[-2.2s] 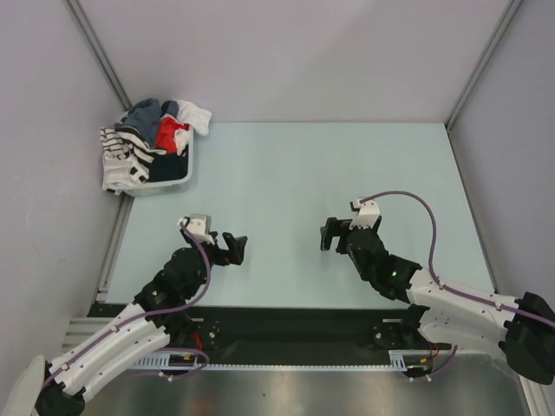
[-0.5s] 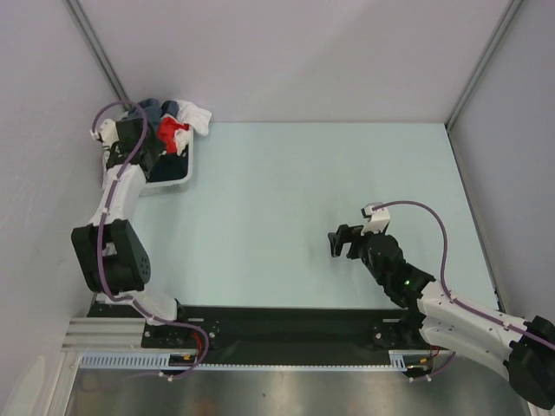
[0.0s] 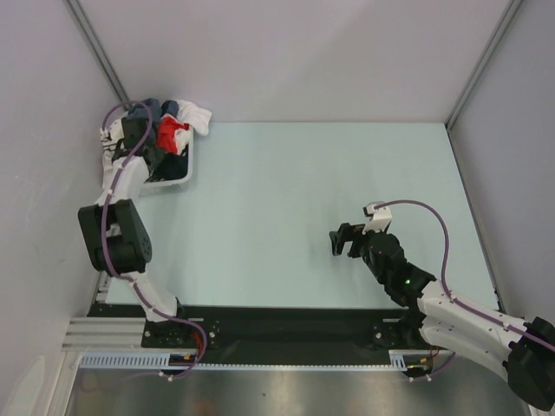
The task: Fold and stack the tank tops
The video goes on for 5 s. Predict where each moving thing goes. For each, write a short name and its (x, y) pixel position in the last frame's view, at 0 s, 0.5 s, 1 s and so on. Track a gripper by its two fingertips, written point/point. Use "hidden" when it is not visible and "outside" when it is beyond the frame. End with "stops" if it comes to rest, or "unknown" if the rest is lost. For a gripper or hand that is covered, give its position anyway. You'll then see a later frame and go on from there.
navy tank top with red trim: (166, 166) (157, 152) (137, 150) (101, 157) (70, 245) (196, 216) (279, 196) (290, 204) stops
white tank top with thin black stripes: (121, 170) hidden (108, 185) (128, 179) (145, 202) (144, 226) stops
robot's left gripper: (156, 160)/(156, 160) (144, 105)/(144, 105) (75, 50)/(75, 50) outside outside (231, 0)/(231, 0) (338, 103)/(373, 103) (240, 181)/(272, 180) (212, 224)/(240, 217) (211, 230)/(239, 224) (210, 219)/(239, 211)
robot's right gripper: (331, 232)/(358, 229) (331, 232)/(357, 229) (332, 232)/(358, 229) (332, 232)/(358, 229) (332, 232)/(358, 229) (340, 228)/(366, 227) (367, 222)/(393, 229) (349, 232)/(373, 234) (347, 208)/(365, 215) (362, 208)/(362, 208) (359, 153)/(382, 163)

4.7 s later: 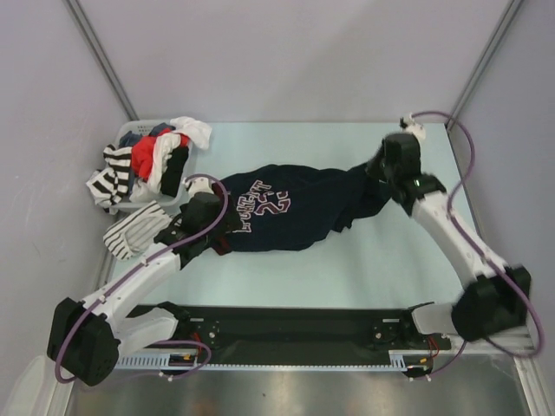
navy tank top with red trim: (290, 205) (285, 207) (283, 208) (283, 208) (284, 208) (284, 206) (279, 204) (279, 202) (280, 202) stops
robot's left gripper: (209, 224)/(238, 216) (210, 222)/(238, 215) (211, 236)/(238, 229) (211, 240)/(238, 233) (213, 245)/(235, 239) (235, 238)/(235, 238) (210, 198)/(210, 198) (211, 195)/(211, 195) (207, 192)/(207, 192) (205, 201)/(205, 201) (223, 202)/(223, 202)
robot's right gripper: (370, 162)/(375, 164) (359, 199)/(374, 205) (349, 222)/(365, 228) (353, 215)/(353, 215) (367, 215)/(368, 215) (365, 225)/(366, 225) (348, 229)/(357, 231) (333, 220)/(341, 222) (347, 209)/(347, 209) (378, 215)/(378, 215) (377, 203)/(377, 203)

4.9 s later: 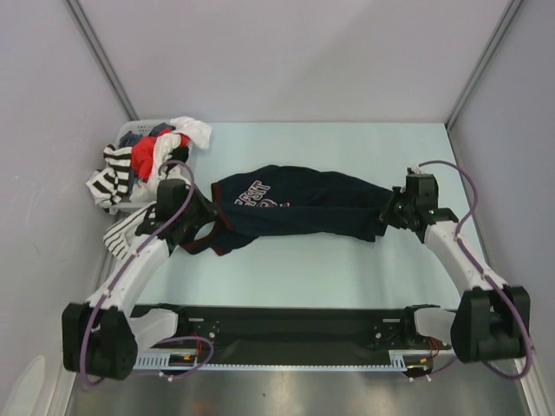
robot's left gripper: (218, 208)/(218, 208) (226, 189)/(241, 180) (226, 197)/(243, 189) (223, 206)/(242, 198) (223, 206)/(242, 199) (223, 208)/(241, 200) (225, 209)/(244, 202) (226, 213)/(243, 207) (225, 206)/(243, 200) (224, 207)/(242, 200) (225, 201)/(243, 194)
robot's right gripper: (377, 215)/(377, 215) (361, 192)/(375, 201) (368, 199)/(376, 204) (367, 206)/(376, 212) (367, 211)/(374, 216) (370, 207)/(374, 210) (373, 207)/(373, 207) (368, 209)/(373, 213) (366, 211)/(373, 216) (367, 216)/(370, 218) (376, 211)/(376, 211)

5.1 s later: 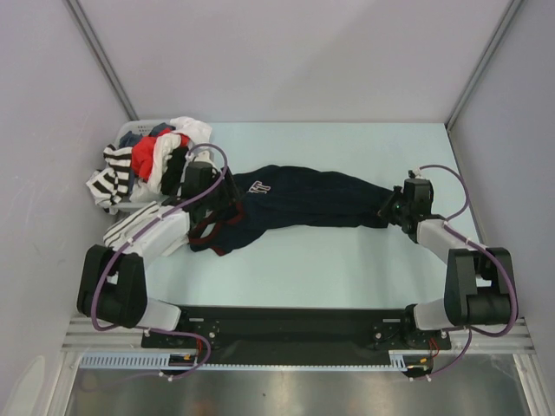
navy tank top with red trim: (281, 204) (281, 204) (283, 204) (287, 204) (289, 206) (290, 207) (290, 207) (290, 207) (290, 206) (296, 199) (279, 246)
robot's left gripper: (225, 200)/(243, 193) (239, 200)/(243, 198) (237, 194)/(237, 194) (220, 182)/(238, 178) (213, 213)/(236, 204) (239, 216)/(262, 214) (249, 224)/(266, 224) (256, 230)/(268, 231) (264, 231)/(264, 231) (246, 194)/(246, 194) (160, 203)/(160, 203)
robot's right gripper: (377, 210)/(377, 210) (378, 211)/(378, 211) (386, 206)/(386, 206) (391, 180)/(391, 180) (384, 196)/(384, 196) (381, 202)/(381, 202) (380, 203)/(380, 203) (379, 203)/(379, 203) (380, 204)/(380, 204) (401, 178)/(401, 178) (464, 191)/(464, 191)

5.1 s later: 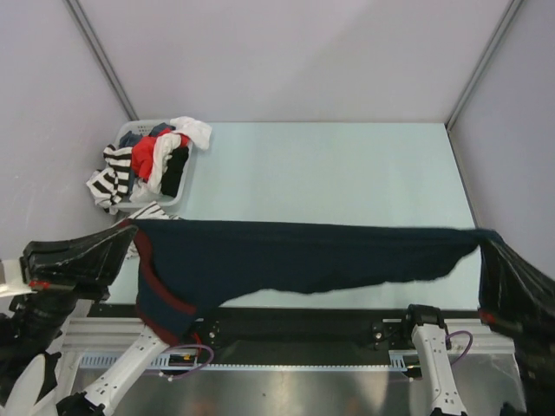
navy tank top with red trim: (273, 263) (315, 281) (304, 149) (278, 221) (307, 260) (310, 257) (311, 219) (311, 208) stops
robot's left gripper: (136, 218)/(136, 218) (201, 167)/(201, 167) (206, 125)/(206, 125) (135, 159)/(135, 159) (232, 146)/(232, 146) (266, 167)/(266, 167) (262, 139)/(262, 139) (253, 137)/(272, 127) (225, 129)/(247, 120) (208, 186)/(229, 177) (215, 192)/(232, 187)
robot's right gripper: (492, 225)/(492, 225) (442, 166)/(442, 166) (441, 125)/(441, 125) (485, 185)/(485, 185) (425, 151)/(425, 151) (393, 167)/(393, 167) (383, 141)/(383, 141) (377, 122)/(387, 136) (386, 161)/(391, 166) (379, 224)/(381, 225) (383, 229)/(385, 230)

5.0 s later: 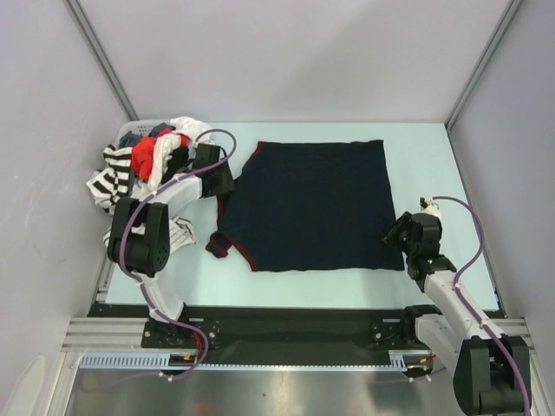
robot's left gripper: (217, 192)/(232, 187) (220, 185)/(220, 185) (196, 168)/(196, 168) (186, 164)/(208, 156) (196, 190)/(222, 182) (191, 219)/(219, 209) (163, 219)/(192, 207) (142, 227)/(175, 216) stops
robot's right gripper: (383, 229)/(385, 230) (383, 229)/(385, 230) (384, 229)/(386, 230) (383, 229)/(385, 230) (385, 229)/(389, 231) (339, 236)/(348, 237) (242, 257)/(256, 252) (210, 256)/(225, 251) (196, 257)/(212, 252) (167, 265)/(179, 261) (175, 267)/(189, 261)

